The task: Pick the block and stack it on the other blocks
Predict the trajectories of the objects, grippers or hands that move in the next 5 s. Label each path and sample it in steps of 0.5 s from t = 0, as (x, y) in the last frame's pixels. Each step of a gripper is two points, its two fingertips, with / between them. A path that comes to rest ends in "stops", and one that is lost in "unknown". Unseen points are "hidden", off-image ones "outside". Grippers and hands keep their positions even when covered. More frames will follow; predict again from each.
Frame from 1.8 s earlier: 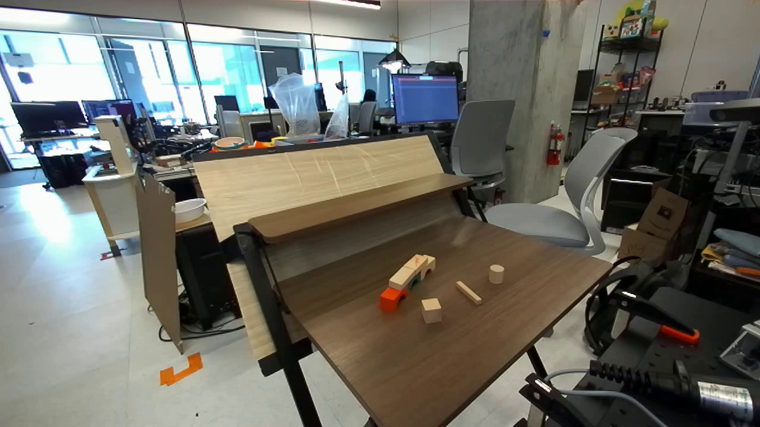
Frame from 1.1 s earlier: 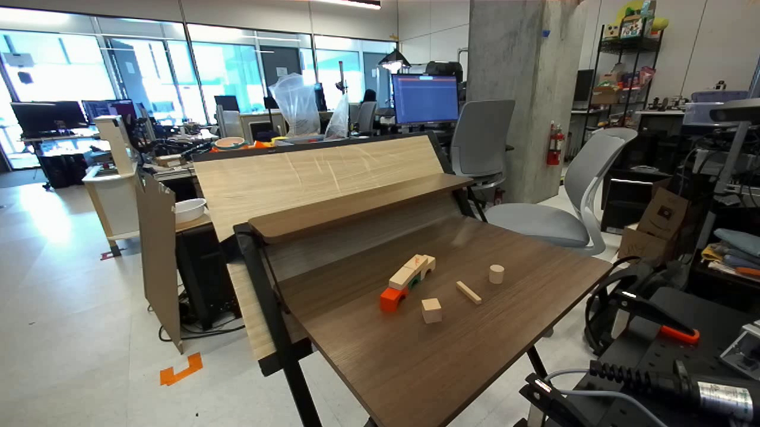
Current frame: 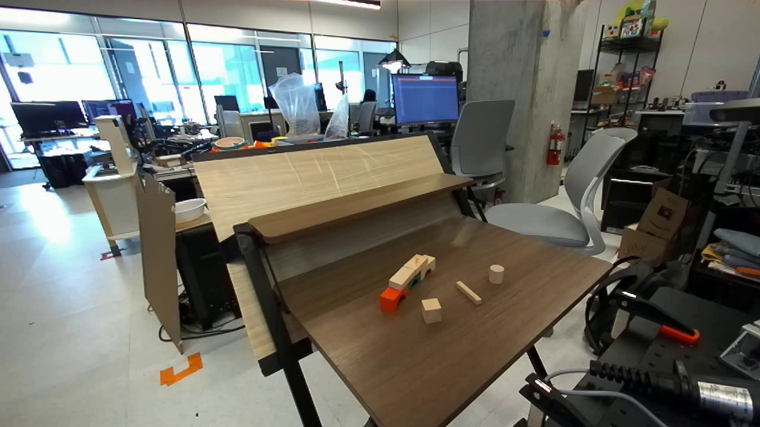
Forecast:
gripper: outside outside outside outside outside outside outside (618, 103)/(542, 115) (571, 154)/(511, 157) (569, 149)/(508, 151) (557, 167)/(502, 169)

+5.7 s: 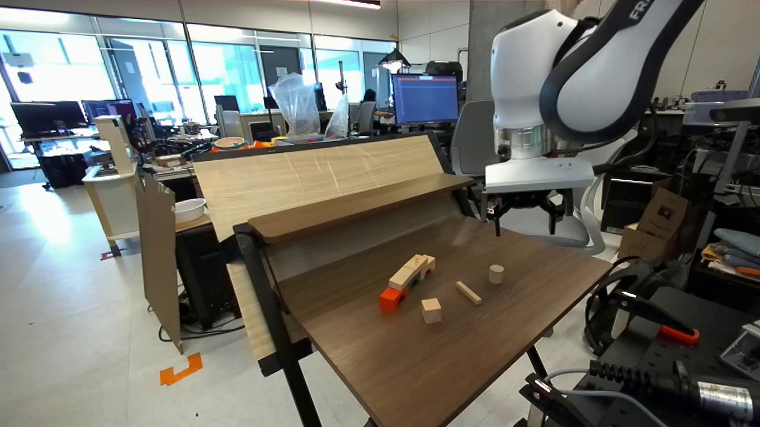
gripper: (549, 230)/(500, 232) (539, 241)/(491, 243) (539, 240)/(492, 243) (539, 240)/(492, 243) (539, 240)/(492, 243) (538, 240)/(491, 242) (498, 253)/(454, 246) (477, 286)/(432, 276) (455, 317)/(404, 307) (467, 296)/(419, 292) (465, 281)/(420, 281)

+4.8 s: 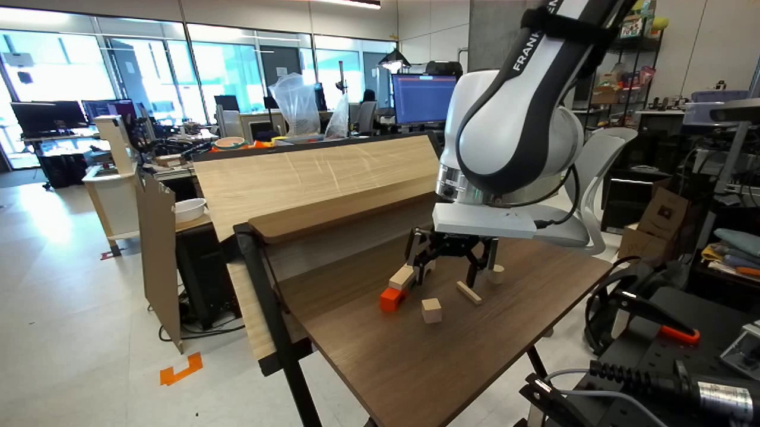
natural wooden cube: (431, 311) (431, 311) (431, 311) (431, 311) (431, 311) (429, 308) (424, 301) (418, 295) (411, 281) (403, 264) (399, 257)
gripper: (467, 284)/(420, 282) (466, 282)/(421, 284) (464, 286)/(419, 289) (461, 294)/(415, 297) (463, 299)/(418, 304) (455, 307)/(415, 311) (434, 306)/(417, 307) (424, 295)/(408, 295) (416, 274)/(401, 272) (408, 257)/(394, 253) (412, 260)/(398, 256)

